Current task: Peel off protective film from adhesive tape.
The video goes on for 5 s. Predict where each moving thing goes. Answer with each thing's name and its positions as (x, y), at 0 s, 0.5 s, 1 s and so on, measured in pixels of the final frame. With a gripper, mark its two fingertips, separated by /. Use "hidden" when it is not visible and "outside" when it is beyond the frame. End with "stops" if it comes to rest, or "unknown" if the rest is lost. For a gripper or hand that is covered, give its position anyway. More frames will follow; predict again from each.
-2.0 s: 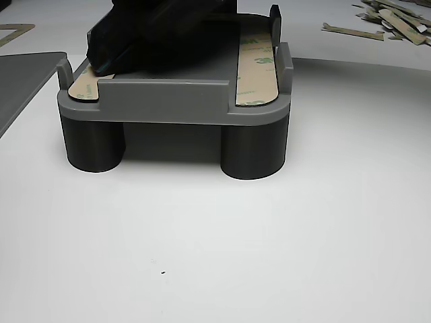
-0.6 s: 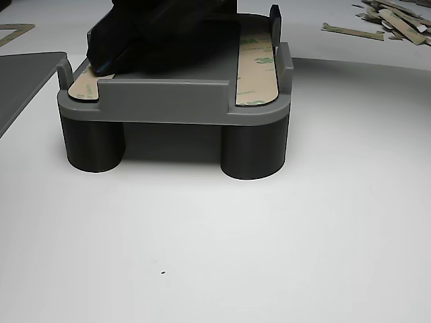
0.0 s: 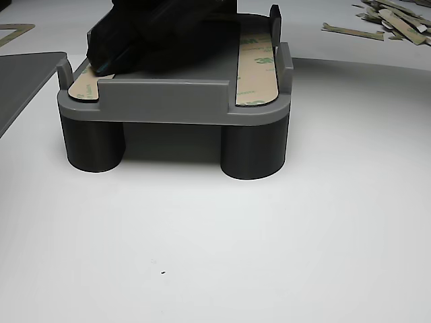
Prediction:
left gripper: outside outside outside (34, 116)/(40, 113) (49, 116)/(56, 113) (59, 117)/(65, 113) (59, 117)/(66, 114) (59, 118)/(66, 114) (59, 122)/(66, 118) stops

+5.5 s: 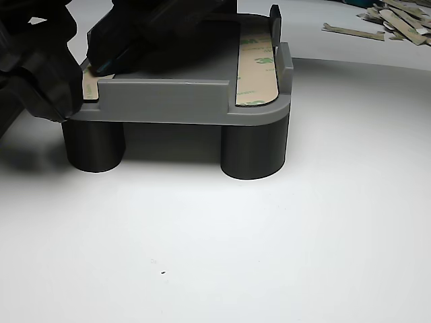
left gripper: (62, 122)/(69, 118) (63, 120)/(70, 116) (64, 118)/(70, 115) (64, 117)/(71, 114) (65, 118)/(72, 115) (65, 118)/(72, 114) (65, 116)/(72, 113) (65, 114)/(71, 111) (65, 113)/(72, 109) (65, 111)/(72, 107) (66, 109)/(73, 106)

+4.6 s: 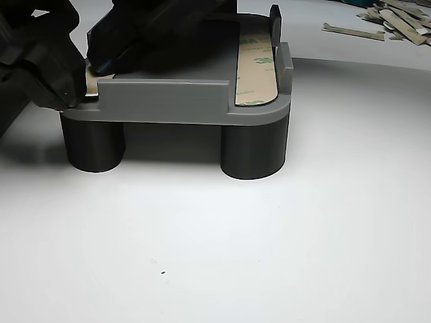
left gripper: (65, 110)/(72, 107) (67, 109)/(73, 105) (68, 108)/(75, 104) (69, 106)/(76, 102) (69, 103)/(76, 99) (69, 101)/(76, 97) (70, 101)/(76, 97) (68, 104)/(75, 100) (62, 106)/(69, 103) (60, 108)/(66, 104) (65, 107)/(72, 104)

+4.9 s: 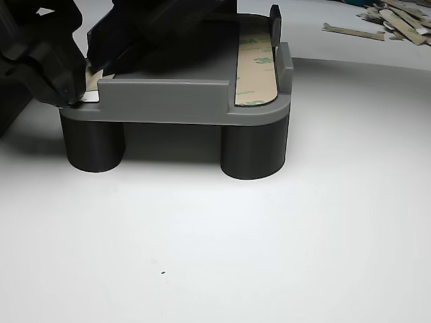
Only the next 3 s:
left gripper: (66, 107)/(73, 104) (62, 109)/(69, 106) (37, 69)/(43, 66) (16, 38)/(23, 34) outside outside outside

